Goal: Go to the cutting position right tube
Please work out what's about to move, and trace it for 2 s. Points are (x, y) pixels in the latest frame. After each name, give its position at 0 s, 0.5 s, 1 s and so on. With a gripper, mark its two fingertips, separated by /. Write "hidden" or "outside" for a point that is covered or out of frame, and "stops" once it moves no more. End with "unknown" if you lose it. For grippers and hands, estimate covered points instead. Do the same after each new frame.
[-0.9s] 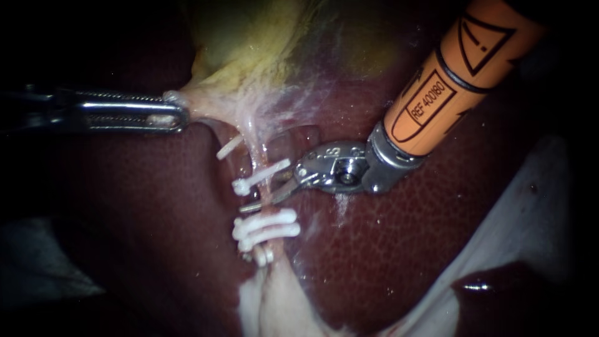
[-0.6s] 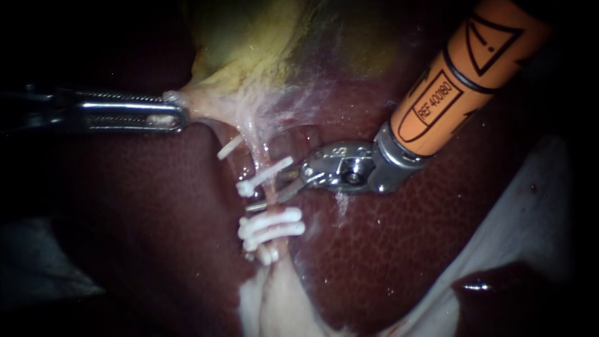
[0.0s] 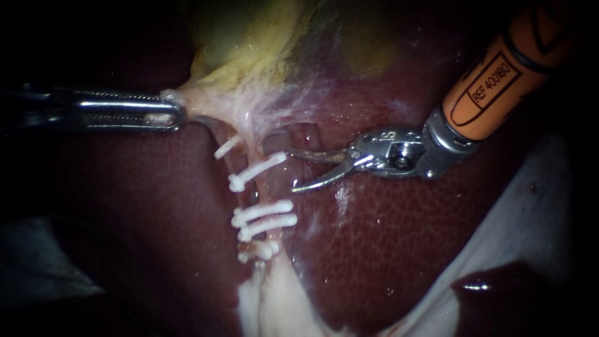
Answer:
right gripper: (291, 191)/(280, 152) (276, 208)/(268, 169) (253, 236)/(245, 196) (228, 225)/(222, 185) (203, 213)/(199, 175)

